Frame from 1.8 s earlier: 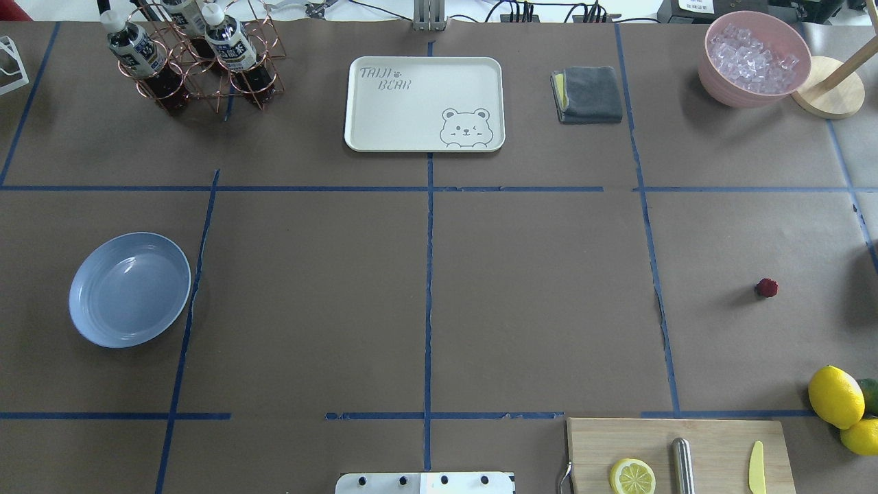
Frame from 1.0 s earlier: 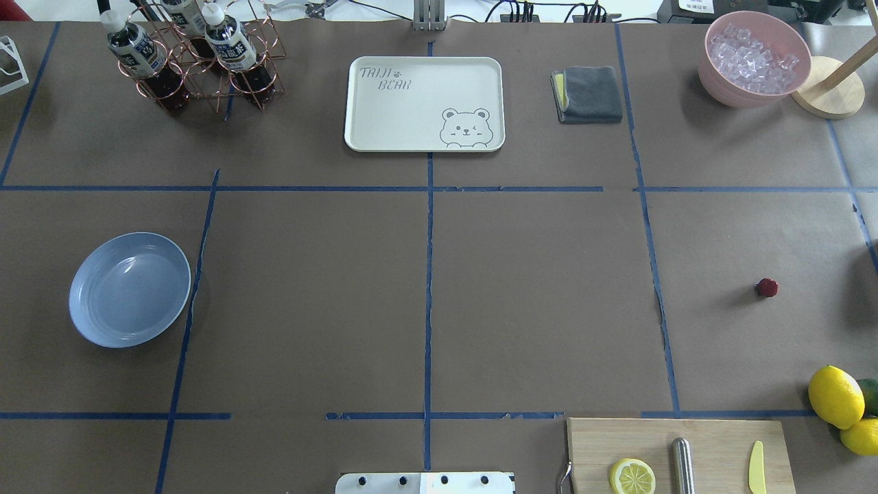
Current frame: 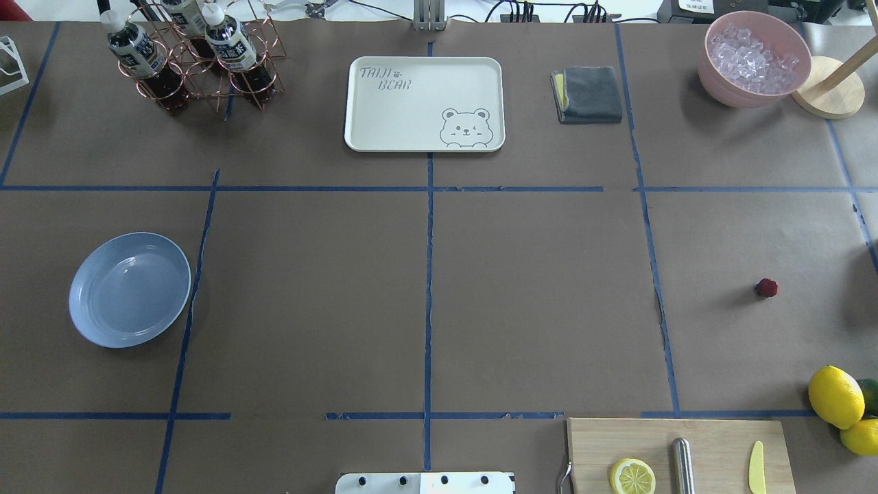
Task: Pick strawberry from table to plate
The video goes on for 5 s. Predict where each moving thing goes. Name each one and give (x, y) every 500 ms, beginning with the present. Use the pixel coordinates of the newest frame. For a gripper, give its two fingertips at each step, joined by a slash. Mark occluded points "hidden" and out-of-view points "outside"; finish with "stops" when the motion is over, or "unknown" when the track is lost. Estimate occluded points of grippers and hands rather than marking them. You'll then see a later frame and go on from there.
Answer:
blue plate: (130, 290) (130, 290) (130, 290) (133, 290) (153, 287) (222, 283) (316, 282) (409, 280) (427, 288) stops
robot's left gripper: outside outside/(7, 169) (32, 235)/(66, 246) (75, 276)/(95, 279) (102, 280)/(104, 280) (178, 240)/(180, 240) (294, 220)/(296, 220) (363, 266)/(365, 266) (372, 279)/(377, 279) (327, 242)/(363, 248) (141, 132)/(189, 157)

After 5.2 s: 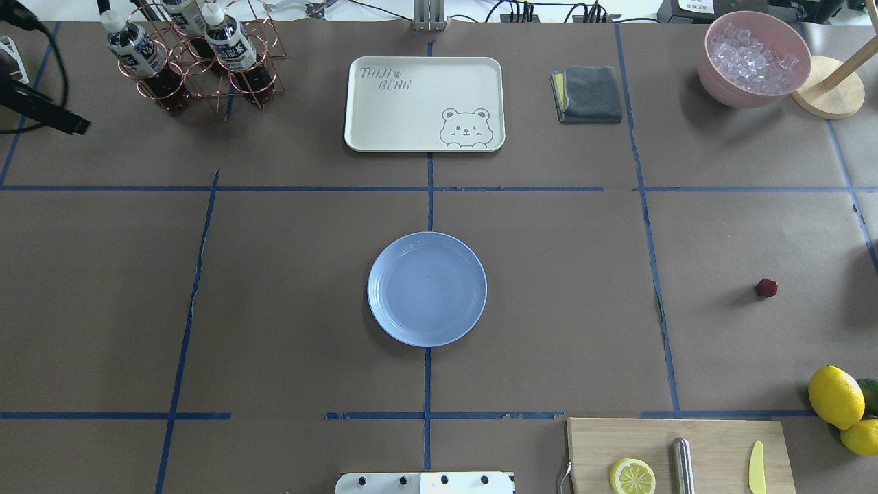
red strawberry: (767, 288) (767, 288) (767, 288) (767, 288) (767, 288) (767, 288) (761, 286) (686, 261) (611, 235) (523, 232) hidden
robot's left gripper: (34, 103)/(84, 131) outside outside outside outside stops
robot's right gripper: outside (864, 172)/outside (833, 219)/(877, 204) (774, 248)/(817, 235) (748, 272)/(791, 260) (749, 284)/(791, 270) (752, 284)/(781, 275) (733, 267)/(747, 262) (603, 222)/(619, 219) (475, 233)/(493, 232) (427, 265)/(444, 264)

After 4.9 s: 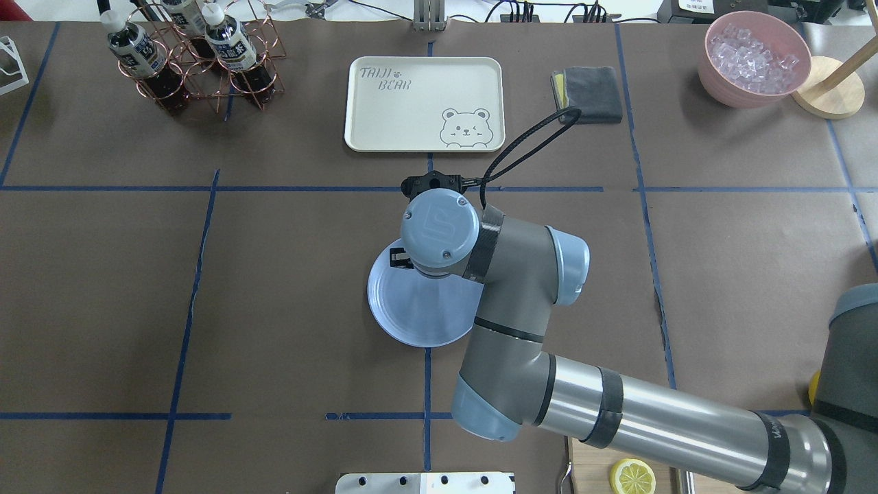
robot's right gripper: (431, 259)/(448, 258) (426, 278)/(443, 277) (427, 283)/(444, 281) (411, 266)/(459, 263) (494, 203)/(547, 198) (674, 154)/(725, 137) (877, 145)/outside outside outside outside outside

